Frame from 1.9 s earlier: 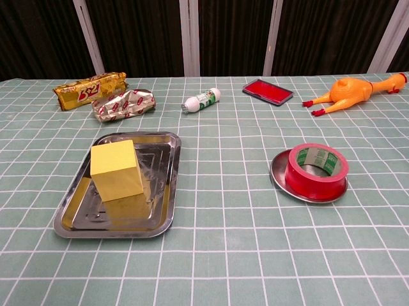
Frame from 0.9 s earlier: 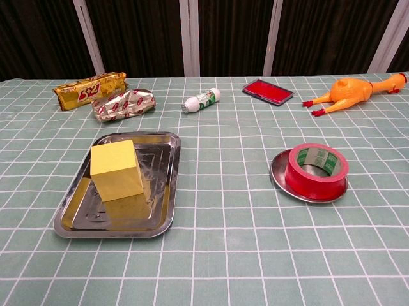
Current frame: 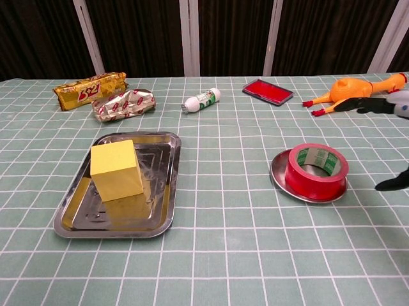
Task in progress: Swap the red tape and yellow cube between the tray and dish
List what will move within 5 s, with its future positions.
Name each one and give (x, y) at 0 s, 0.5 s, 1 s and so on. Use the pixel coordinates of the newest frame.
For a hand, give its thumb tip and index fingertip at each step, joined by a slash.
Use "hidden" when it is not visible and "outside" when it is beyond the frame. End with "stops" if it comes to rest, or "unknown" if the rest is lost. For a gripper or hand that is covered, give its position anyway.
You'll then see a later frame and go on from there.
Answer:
red tape roll: (316, 171) (316, 171) (316, 172) (314, 174) (301, 159) (249, 148) (228, 155) (224, 159) stops
left robot hand: outside outside outside outside outside outside outside outside (0, 162)/(38, 89) (46, 170)/(86, 108) (90, 189)/(127, 132)
right robot hand: (376, 187)/(334, 109) (349, 193)/(311, 125) (328, 194)/(297, 138) (321, 191)/(296, 145) (308, 176)/(285, 131) (252, 165)/(236, 121) (232, 169)/(214, 118) (288, 153)/(262, 89) outside outside outside

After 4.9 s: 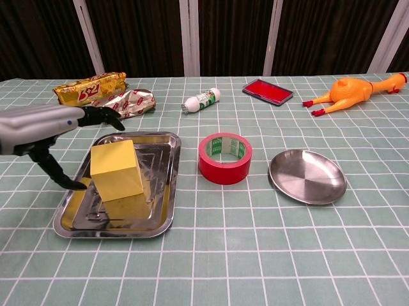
yellow cube: (116, 170) (116, 170) (122, 160) (161, 154) (219, 179) (238, 199) (238, 201) stops
left robot hand: (86, 187)/(123, 129) (106, 196)/(142, 142) (128, 185)/(157, 142) (171, 171)/(194, 140) (227, 199)/(252, 166) (231, 228)/(273, 180) (207, 187)/(252, 125) (189, 147)/(222, 96) (211, 160)/(238, 112) (217, 177)/(247, 133) (219, 181)/(256, 140)

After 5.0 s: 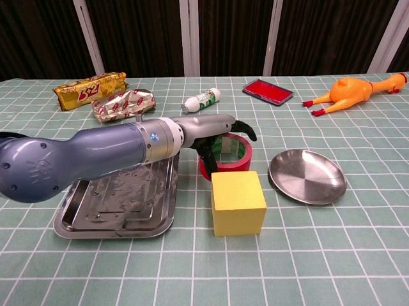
red tape roll: (224, 159) (226, 151) (163, 145) (126, 157) (121, 168) stops
yellow cube: (238, 203) (238, 203) (238, 203) (238, 203) (238, 203) (238, 203) (238, 203) (238, 206) (253, 188) (291, 157) (312, 164)
left robot hand: (219, 181)/(256, 140) (230, 173)/(254, 133) (164, 168)/(193, 128) (120, 176)/(157, 134) (71, 143)/(105, 82) (29, 102)/(56, 23) outside outside outside outside outside
right robot hand: outside outside outside outside outside outside (285, 232)/(236, 142) (235, 233)/(203, 164) (246, 201)/(225, 156) (284, 166)/(265, 128) (314, 176)/(287, 125)

